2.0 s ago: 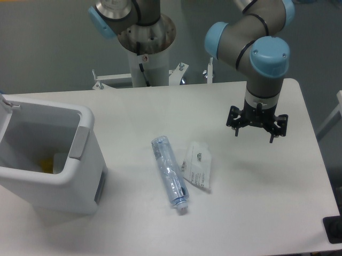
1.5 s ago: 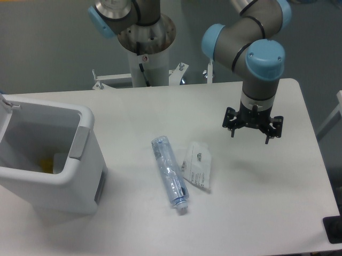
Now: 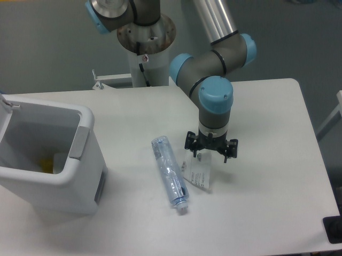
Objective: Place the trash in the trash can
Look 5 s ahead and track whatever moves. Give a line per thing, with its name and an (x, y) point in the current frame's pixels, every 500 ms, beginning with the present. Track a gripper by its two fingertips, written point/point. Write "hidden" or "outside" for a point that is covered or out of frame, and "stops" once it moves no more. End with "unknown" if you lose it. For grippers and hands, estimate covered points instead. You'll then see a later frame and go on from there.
white plastic wrapper: (197, 165) (195, 165) (196, 167) (206, 172) (214, 177) (224, 186) (188, 173) (130, 154) (47, 127) (31, 138) (53, 164)
gripper: (225, 159)/(197, 154) (209, 159)/(200, 157) (207, 157)/(207, 157) (212, 159)/(212, 159) (220, 163)/(220, 163) (231, 169)/(231, 169) (204, 157)/(204, 157) (136, 125)/(136, 125) (56, 103)/(56, 103) (25, 105)/(11, 100) (25, 104)/(1, 94)

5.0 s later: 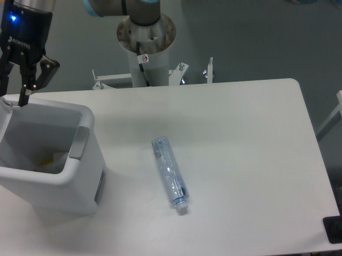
gripper: (25, 104)/(1, 94) (39, 118)/(16, 109) (148, 145)/(126, 143) (216, 168)/(186, 168) (214, 179)/(183, 180) (210, 203)/(180, 204) (201, 208)/(173, 210) (195, 207)/(172, 209) (192, 208)/(174, 209) (185, 209)/(183, 209) (184, 209)/(184, 209)

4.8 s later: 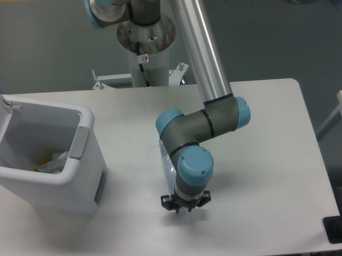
clear plastic bottle: (174, 173) (174, 173) (174, 172) (174, 171) (174, 171) (145, 159) (111, 140) (75, 140) (39, 140) (32, 143) (37, 145)
gripper: (184, 209)/(184, 209) (184, 209)/(184, 209) (193, 210)/(193, 210) (205, 216)/(205, 216) (190, 212)/(190, 212) (160, 199)/(160, 199) (121, 172)/(121, 172) (57, 164)/(57, 164) outside outside outside

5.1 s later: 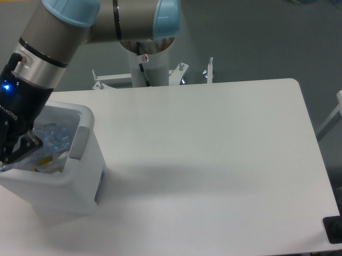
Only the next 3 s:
clear plastic bottle: (38, 146) (43, 160) (41, 164) stops
gripper: outside (6, 169)/outside (103, 180)/(59, 159) (186, 169)/(146, 157) (256, 153)/(219, 147) (285, 138)/(249, 139) (283, 139)/(249, 138)

